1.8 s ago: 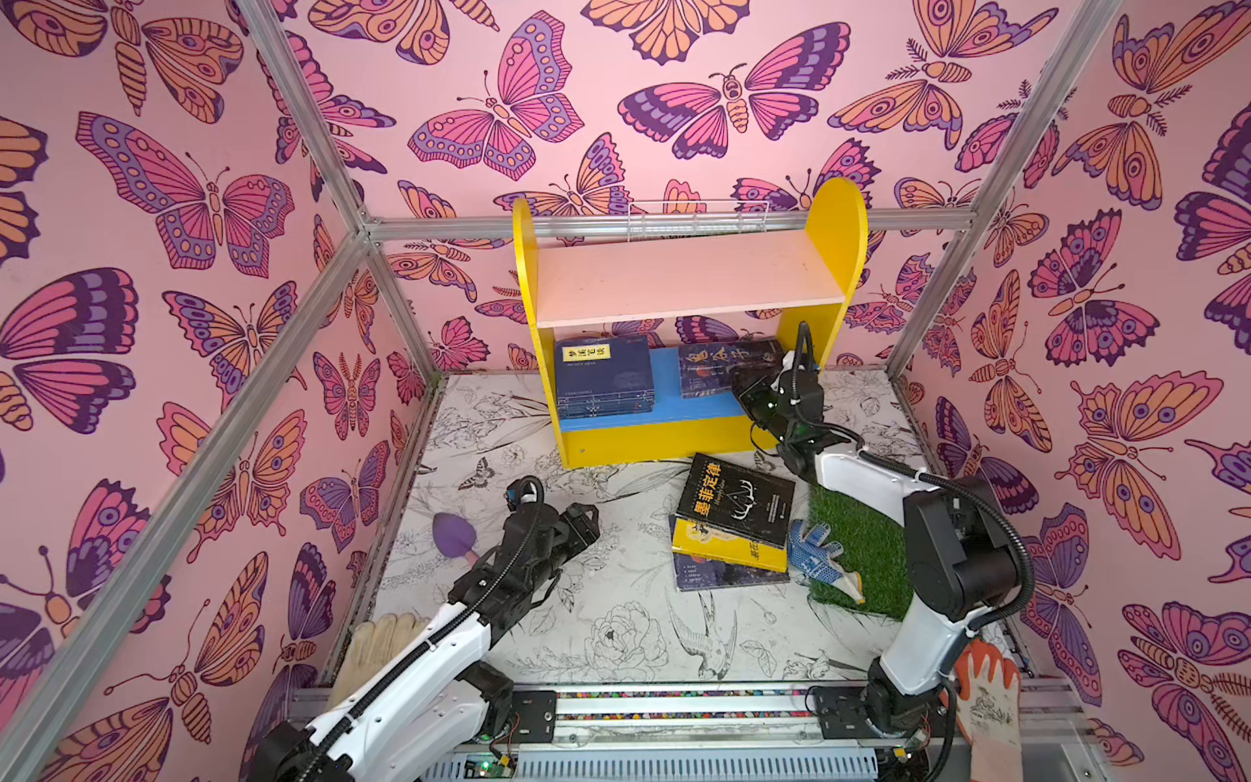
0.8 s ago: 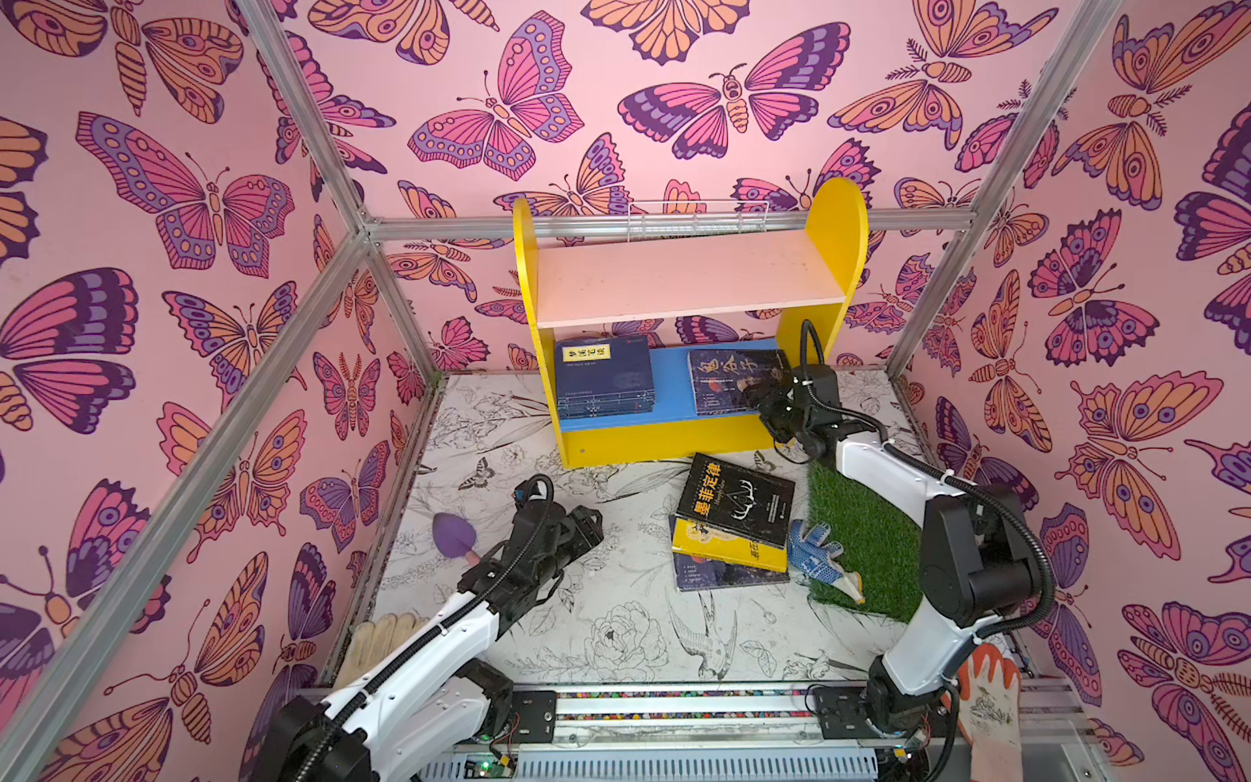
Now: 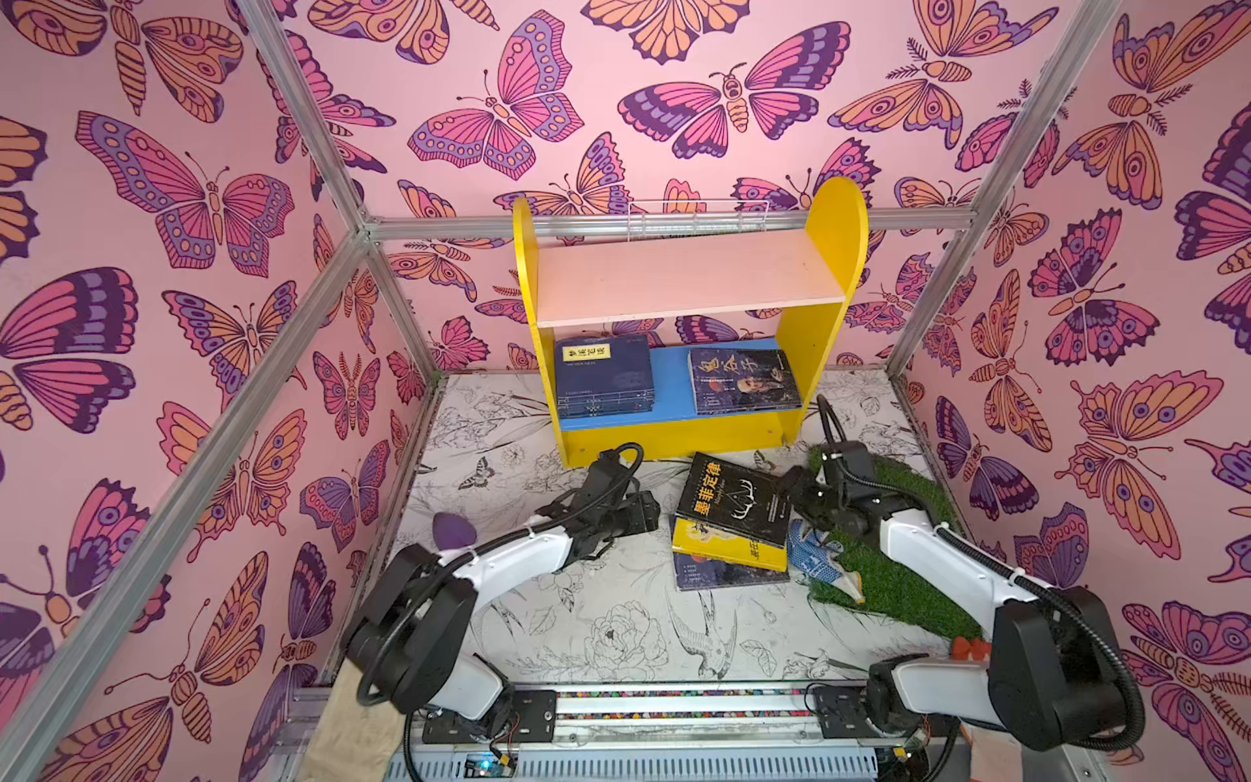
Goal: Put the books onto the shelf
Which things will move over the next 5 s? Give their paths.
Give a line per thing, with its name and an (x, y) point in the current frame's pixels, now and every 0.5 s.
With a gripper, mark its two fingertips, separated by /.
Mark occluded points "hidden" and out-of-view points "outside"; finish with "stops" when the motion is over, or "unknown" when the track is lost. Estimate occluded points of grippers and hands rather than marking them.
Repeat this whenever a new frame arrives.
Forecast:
black book with antler design: (737, 499) (737, 499) (732, 497) (724, 498) (718, 484) (710, 439) (706, 398) (706, 383) (705, 375) (728, 376) (755, 375)
left gripper: (653, 499)/(657, 522) (675, 496)/(676, 519) (683, 496)/(683, 517) (678, 498)/(678, 514) (668, 492)/(669, 503) (660, 464)/(662, 473) (656, 436)/(661, 444) (657, 428)/(663, 436) (661, 424)/(667, 432) (641, 438)/(648, 458) (605, 469)/(611, 502)
right gripper: (782, 479)/(786, 499) (785, 494)/(787, 517) (780, 500)/(782, 523) (769, 495)/(772, 514) (765, 483)/(768, 502) (723, 479)/(739, 505) (701, 456)/(720, 483) (719, 421)/(729, 441) (724, 401)/(731, 416) (745, 394)/(750, 408) (766, 392)/(770, 406)

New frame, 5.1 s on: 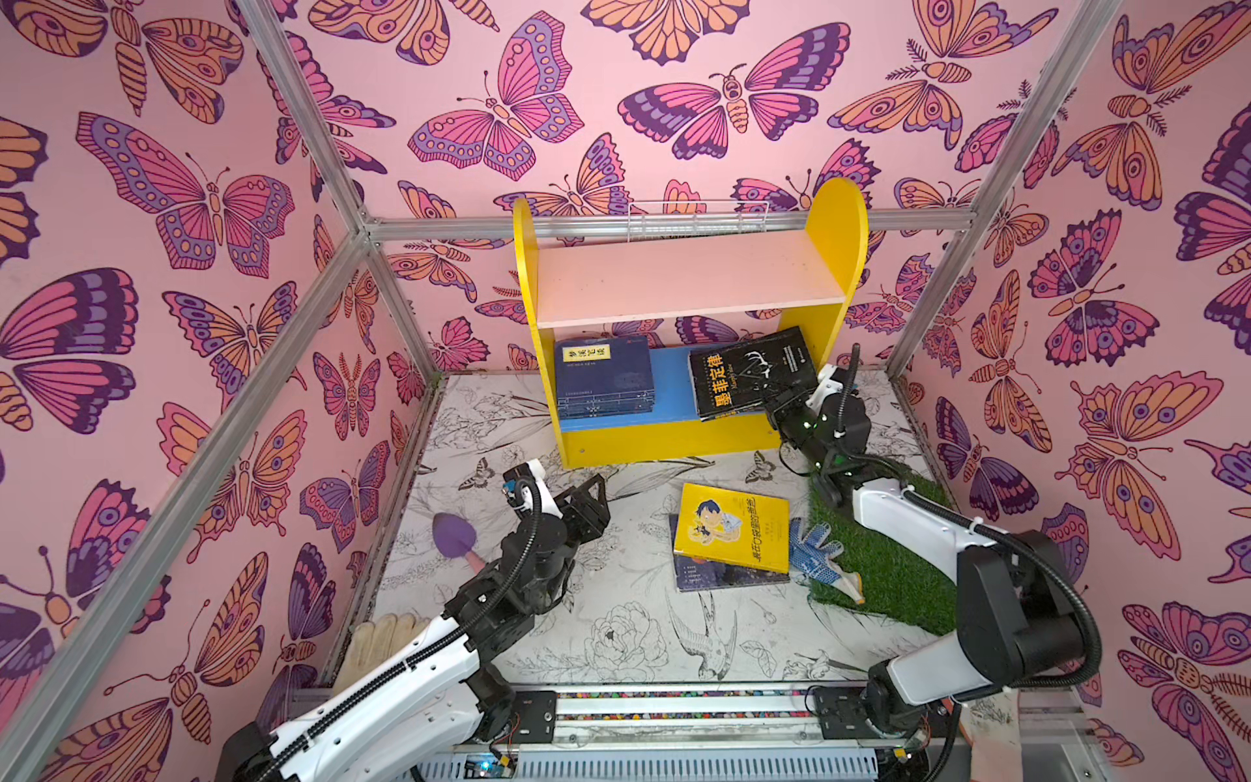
left gripper: (600, 475)/(606, 508) (598, 481)/(604, 514) (598, 481)/(604, 514) (602, 483)/(608, 515) (604, 484)/(609, 516) (604, 483)/(608, 516) (608, 484)/(612, 517) (636, 493)/(639, 525) (688, 514)/(686, 542) (696, 522)/(692, 543) (700, 522)/(694, 543)
right gripper: (764, 391)/(768, 405) (749, 383)/(753, 397) (765, 390)/(765, 408) (769, 405)/(769, 422) (756, 418)/(760, 433) (745, 413)/(752, 428) (752, 411)/(759, 426) (776, 436)/(783, 452) (758, 524)/(778, 542) stops

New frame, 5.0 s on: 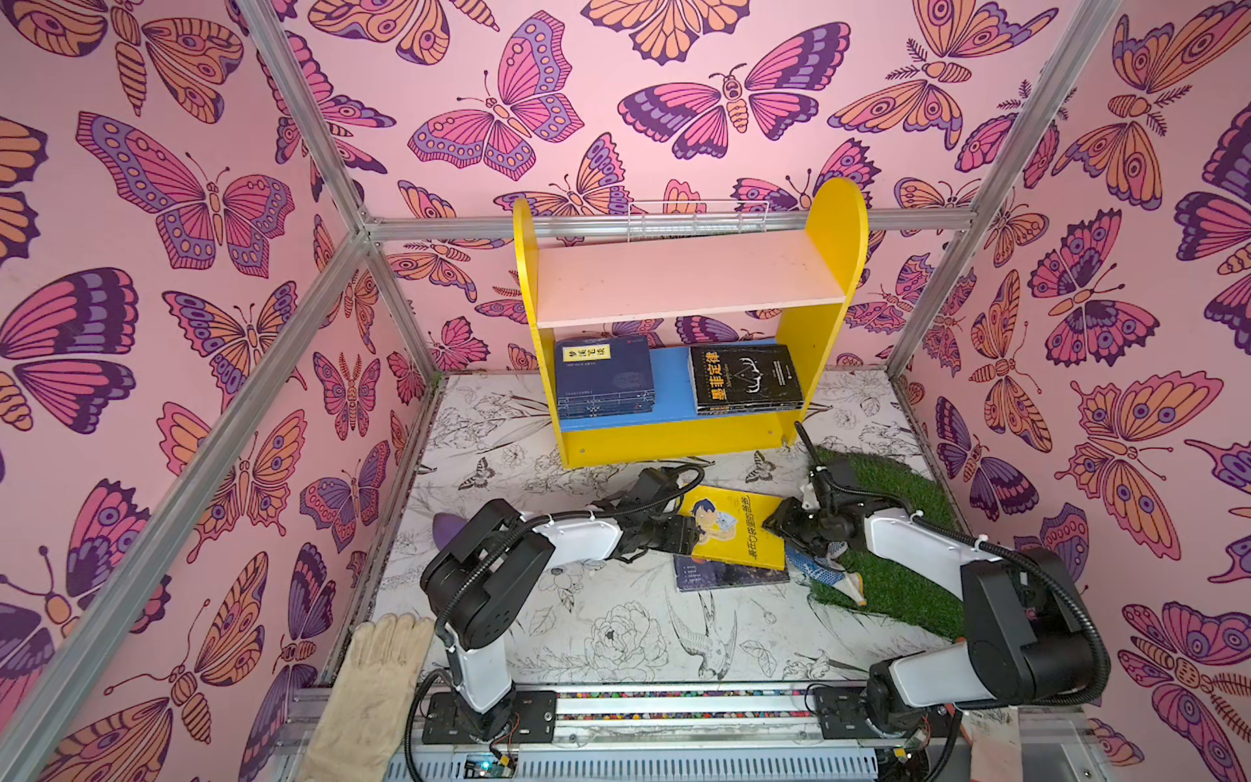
yellow cartoon book: (731, 528) (725, 523) (723, 522) (721, 519) (716, 511) (711, 502) (708, 448) (706, 435) (709, 427) (719, 408) (744, 378)
left gripper: (700, 522)/(694, 543) (690, 522)/(687, 535) (688, 522)/(686, 534) (686, 520)/(684, 531) (680, 514)/(678, 523) (674, 508)/(672, 516) (667, 467)/(665, 475) (668, 460)/(666, 468) (674, 456)/(672, 467) (678, 455)/(672, 477) (662, 470)/(654, 495)
right gripper: (764, 520)/(784, 540) (755, 496)/(772, 517) (758, 503)/(776, 523) (759, 510)/(776, 529) (750, 504)/(767, 523) (741, 499)/(758, 516) (758, 469)/(778, 495) (718, 478)/(741, 509) (715, 448)/(736, 476) (726, 429)/(742, 454) (745, 397)/(754, 415)

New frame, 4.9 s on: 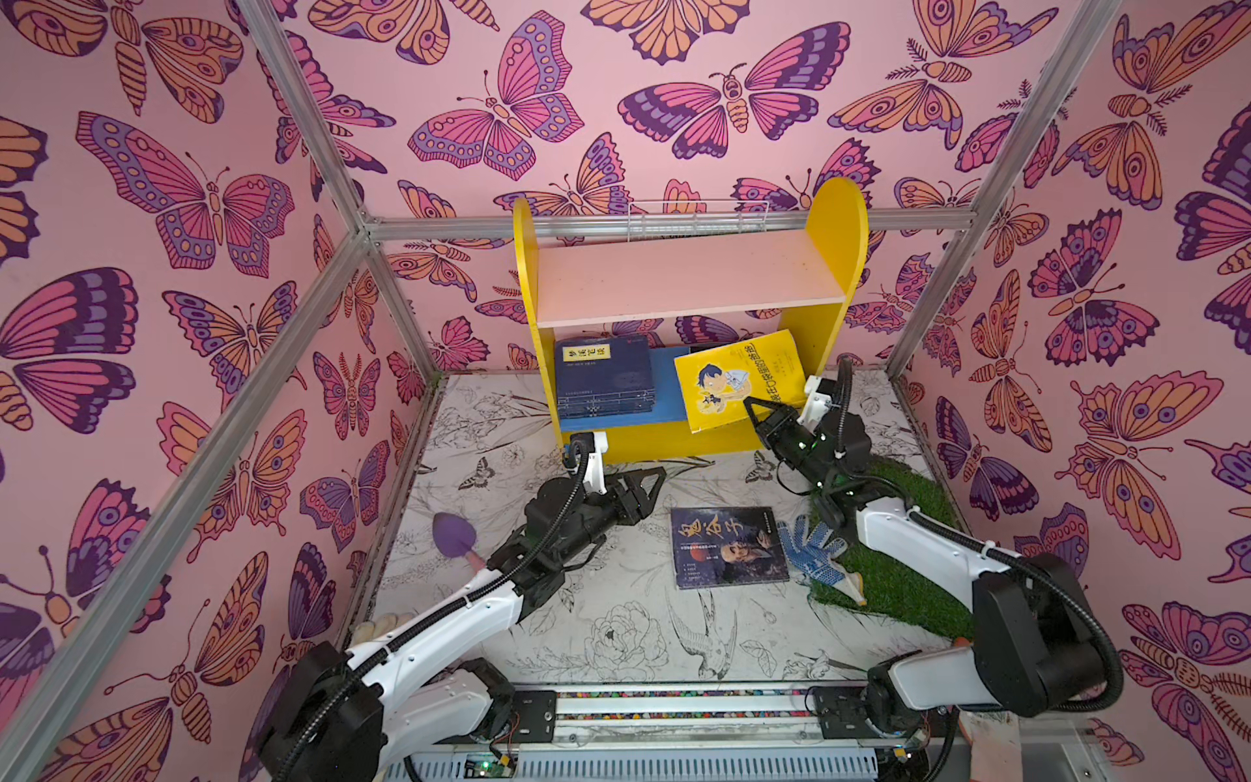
left gripper: (663, 469)/(655, 495) (657, 473)/(651, 497) (655, 476)/(649, 499) (655, 477)/(649, 499) (656, 478)/(649, 500) (659, 483)/(651, 504) (659, 483)/(651, 504) (660, 487)/(653, 509) (669, 510)/(662, 534) (677, 533)/(671, 558) (683, 536)/(679, 560)
right gripper: (745, 401)/(754, 418) (747, 383)/(754, 400) (747, 373)/(753, 390) (748, 381)/(756, 399) (751, 396)/(761, 413) (751, 408)/(763, 421) (746, 411)/(758, 425) (745, 412)/(756, 429) (756, 460)/(764, 480) (768, 508)/(772, 531) (765, 519)/(769, 544)

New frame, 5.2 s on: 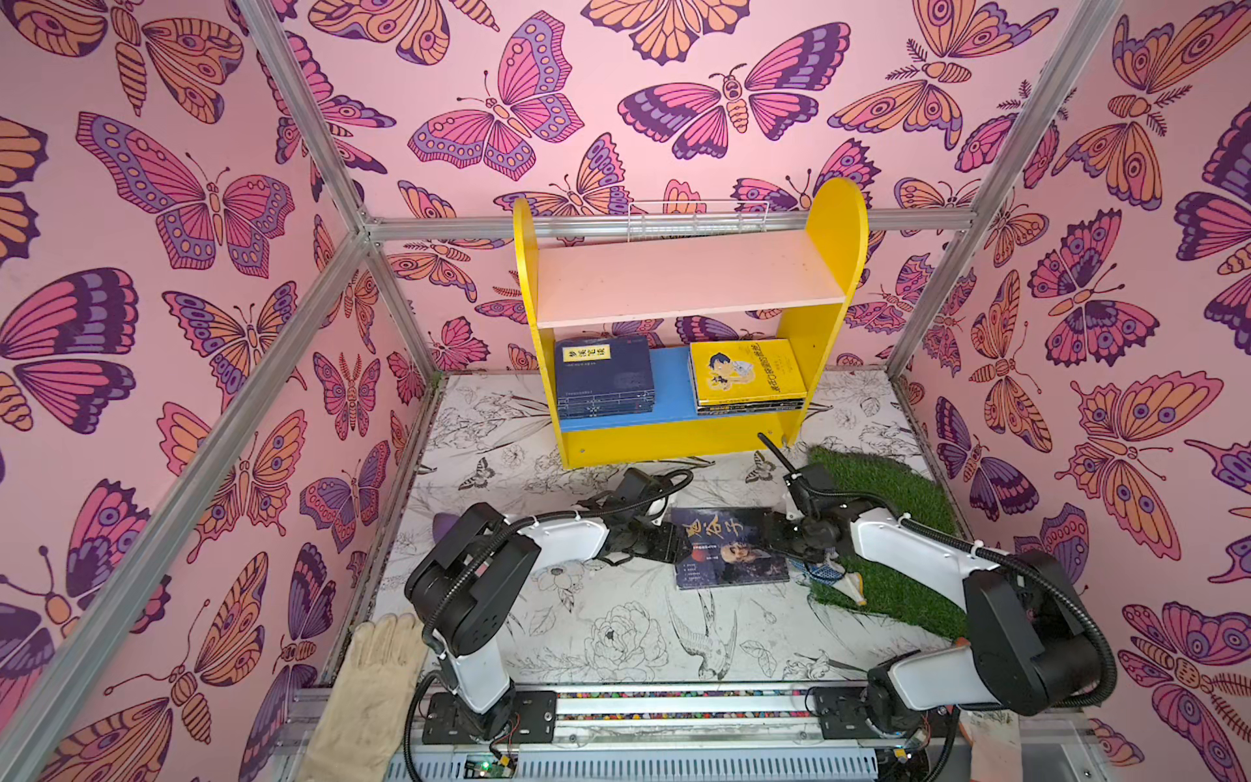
dark purple portrait book: (729, 547) (713, 543) (711, 540) (710, 540) (704, 540) (708, 499) (709, 459) (711, 436) (715, 424) (710, 414) (709, 412)
left gripper: (686, 536)/(682, 559) (678, 530)/(674, 553) (674, 526)/(670, 547) (669, 524)/(665, 542) (659, 534)/(657, 543) (670, 500)/(669, 508) (670, 471)/(669, 479) (672, 458)/(670, 466) (675, 463)/(670, 474) (684, 466)/(677, 478) (684, 457)/(677, 469)
right gripper: (762, 520)/(766, 545) (747, 520)/(751, 545) (743, 516)/(747, 540) (743, 514)/(747, 538) (733, 508)/(737, 528) (745, 480)/(753, 498) (731, 470)/(743, 487) (728, 454)/(742, 472) (729, 441)/(744, 459) (723, 430)/(738, 449) (722, 429)/(736, 446)

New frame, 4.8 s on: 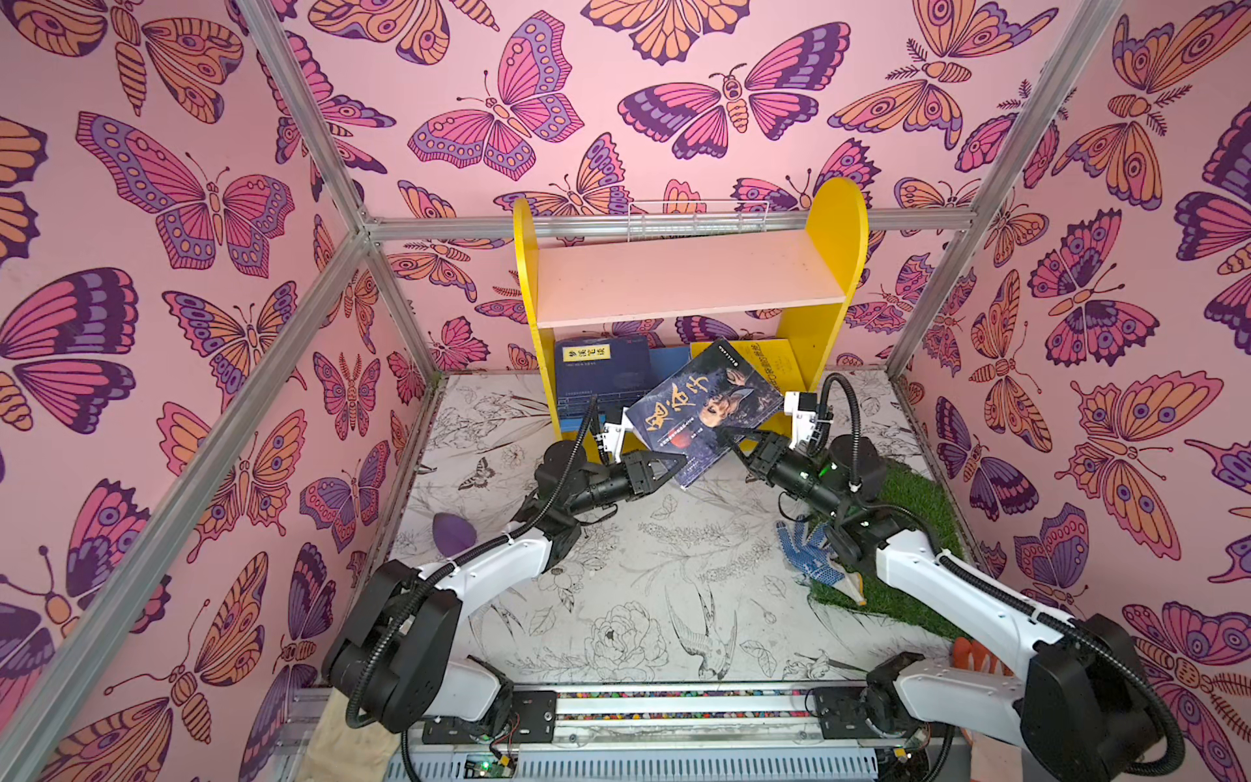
dark purple portrait book: (704, 413) (717, 410) (728, 395) (731, 368) (733, 358) (739, 358) (742, 360) (746, 362) stops
left gripper: (686, 457)/(680, 467) (680, 456)/(672, 471) (672, 463)/(660, 482) (664, 474)/(651, 497) stops
right gripper: (717, 430)/(733, 448) (728, 426)/(742, 444) (736, 411)/(747, 428) (738, 382)/(747, 399) (740, 371)/(749, 388) (743, 373)/(749, 389) (745, 373)/(750, 389) (747, 373)/(751, 389) (749, 375)/(753, 390) (752, 380)/(756, 397) (749, 385)/(755, 403)

